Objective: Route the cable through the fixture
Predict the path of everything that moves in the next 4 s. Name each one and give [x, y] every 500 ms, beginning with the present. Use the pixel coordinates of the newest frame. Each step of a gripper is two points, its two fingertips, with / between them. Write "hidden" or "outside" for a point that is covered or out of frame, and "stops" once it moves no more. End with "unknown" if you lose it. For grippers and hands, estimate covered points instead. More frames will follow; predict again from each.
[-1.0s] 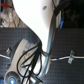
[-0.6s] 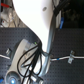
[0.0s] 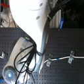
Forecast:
robot gripper: [25, 64]/[23, 67] [22, 64]/[21, 66] [24, 65]/[23, 67] [25, 65]/[24, 68] [24, 65]/[23, 67] [23, 64]/[23, 67] [23, 64]/[23, 67] [21, 64]/[21, 67] [20, 64]/[20, 67]

